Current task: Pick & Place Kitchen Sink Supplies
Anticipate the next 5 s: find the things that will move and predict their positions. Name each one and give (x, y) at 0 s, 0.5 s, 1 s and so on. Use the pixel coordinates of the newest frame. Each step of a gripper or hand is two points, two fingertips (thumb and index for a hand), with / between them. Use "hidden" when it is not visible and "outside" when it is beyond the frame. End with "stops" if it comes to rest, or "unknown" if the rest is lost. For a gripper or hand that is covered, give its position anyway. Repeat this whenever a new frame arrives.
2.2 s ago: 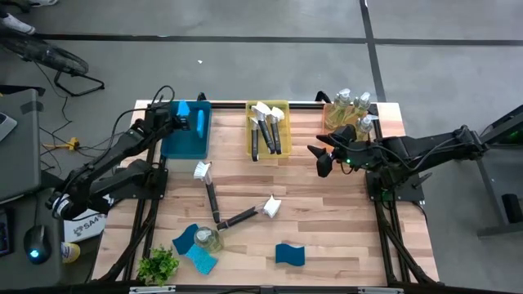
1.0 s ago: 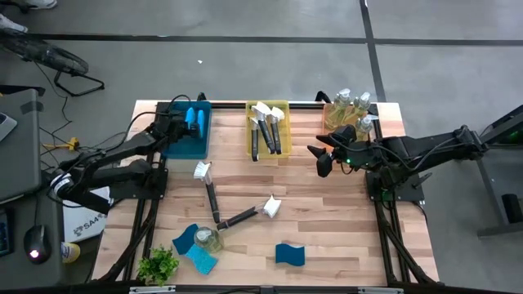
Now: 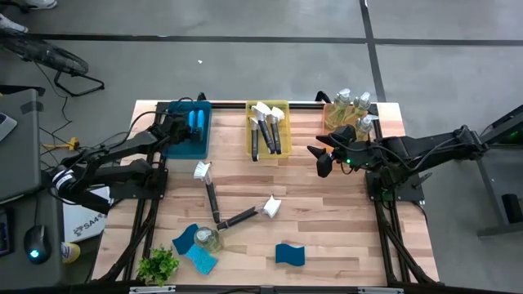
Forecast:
robot's left gripper: (190, 129)/(190, 129) (190, 130)/(191, 130) (190, 130)/(191, 130) (188, 132)/(194, 132) (189, 132)/(195, 133) (188, 130)/(194, 130) (186, 131)/(192, 132) (187, 130)/(193, 130) (185, 127)/(194, 128) (184, 127)/(197, 127) (183, 117)/(196, 117)

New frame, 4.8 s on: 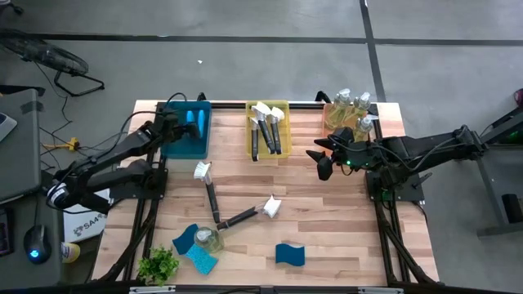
black-handled dish brush: (250, 213) (250, 213) (250, 213) (250, 213) (250, 213) (250, 213) (250, 213) (250, 213) (254, 206) (259, 199) (263, 192)
robot's left gripper: (183, 124)/(196, 124) (183, 97)/(196, 99) (197, 97)/(205, 101) (205, 111)/(212, 118) (208, 118)/(214, 127) stops
robot's right gripper: (306, 151)/(313, 142) (306, 151)/(313, 142) (305, 152)/(313, 143) (285, 189)/(286, 177) (260, 197)/(260, 183) (255, 205)/(251, 192) (259, 215)/(254, 203) (259, 218)/(254, 207) (258, 211)/(257, 205) (269, 209)/(268, 203) (271, 196)/(270, 189)

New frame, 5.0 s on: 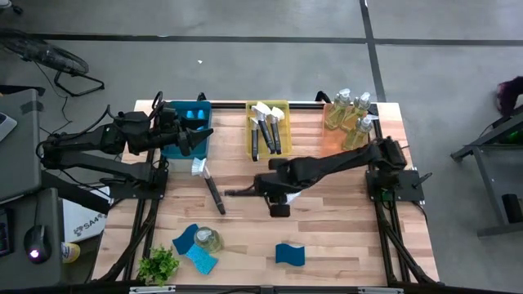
black-handled dish brush: (263, 192) (273, 146) (282, 121) (284, 121) (285, 125) (281, 124) (280, 123) (278, 123) (279, 125) (282, 128) (282, 128)
robot's right gripper: (271, 196)/(270, 189) (275, 151)/(280, 146) (282, 125)/(287, 123) (282, 127)/(288, 126) (286, 133)/(292, 133) (281, 129)/(287, 130) (282, 132)/(288, 133) (278, 127)/(284, 129) (278, 128)/(284, 129) (274, 128)/(285, 127) (280, 108)/(292, 107)

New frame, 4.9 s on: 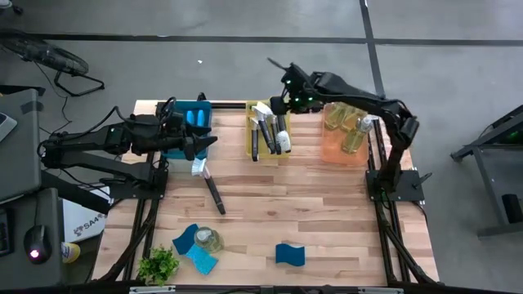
black-handled dish brush: (209, 185) (209, 185) (209, 185) (209, 185) (209, 185) (209, 185) (209, 185) (211, 185) (213, 185) (219, 180) (220, 180)
robot's left gripper: (211, 129)/(217, 137) (214, 134)/(221, 141) (215, 147)/(226, 153) (202, 155)/(217, 156) (204, 167)/(220, 167) (203, 184)/(219, 180) (207, 190)/(221, 183) (208, 192)/(222, 185) (212, 191)/(217, 189) (220, 184)/(224, 183) (219, 185)/(224, 184)
robot's right gripper: (277, 113)/(290, 113) (286, 103)/(298, 101) (295, 118)/(308, 112) (307, 134)/(320, 125) (312, 141)/(324, 130) (313, 143)/(323, 131) (313, 143)/(322, 130) (312, 143)/(322, 130) (312, 143)/(321, 130) (316, 142)/(326, 128) (319, 139)/(329, 126)

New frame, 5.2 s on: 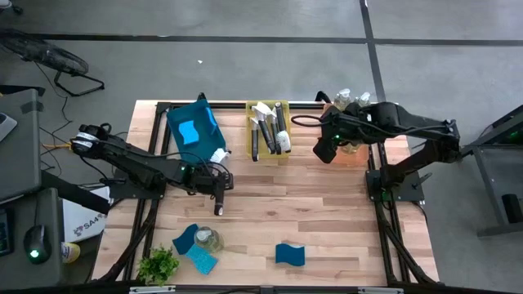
black-handled dish brush: (220, 180) (233, 170) (244, 160) (246, 154) (244, 154) (244, 154) (243, 153) (247, 148) (257, 133) (261, 130) (264, 129)
robot's left gripper: (220, 186)/(224, 186) (233, 177)/(237, 178) (244, 166)/(246, 171) (247, 156)/(249, 162) (249, 155)/(250, 161) (249, 156)/(250, 162) (249, 157)/(251, 164) (249, 155)/(251, 167) (231, 157)/(234, 167) (228, 159)/(231, 168) (223, 162)/(227, 171)
robot's right gripper: (319, 139)/(329, 126) (314, 142)/(323, 129) (293, 144)/(299, 129) (276, 155)/(277, 137) (254, 163)/(254, 145) (243, 165)/(242, 148) (240, 162)/(240, 152) (245, 153)/(246, 144) (257, 134)/(257, 126) (264, 135)/(259, 129) (269, 131)/(264, 127)

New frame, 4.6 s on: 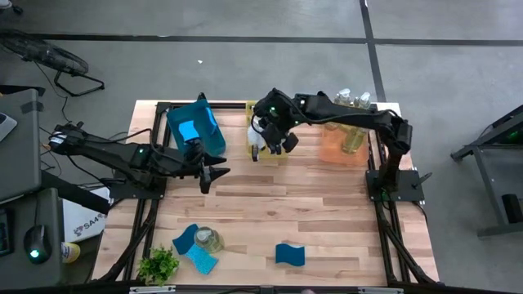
human hand: outside (289, 292)/(297, 271) (278, 290)/(297, 271) outside outside outside outside outside outside outside outside
robot's left gripper: (227, 160)/(230, 169) (223, 162)/(226, 172) (222, 163)/(226, 172) (222, 163)/(226, 172) (222, 164)/(226, 173) (218, 178)/(220, 188) (201, 192)/(198, 203) (196, 212)/(185, 226) (203, 221)/(192, 237) (208, 228)/(197, 243) (210, 232)/(199, 246)
robot's right gripper: (264, 135)/(259, 129) (271, 131)/(266, 127) (268, 132)/(263, 128) (271, 135)/(265, 127) (271, 130)/(263, 118) (274, 143)/(271, 128) (289, 153)/(289, 137) (293, 153)/(294, 137) (294, 159)/(295, 143) (295, 166)/(295, 149) (296, 167)/(296, 151)

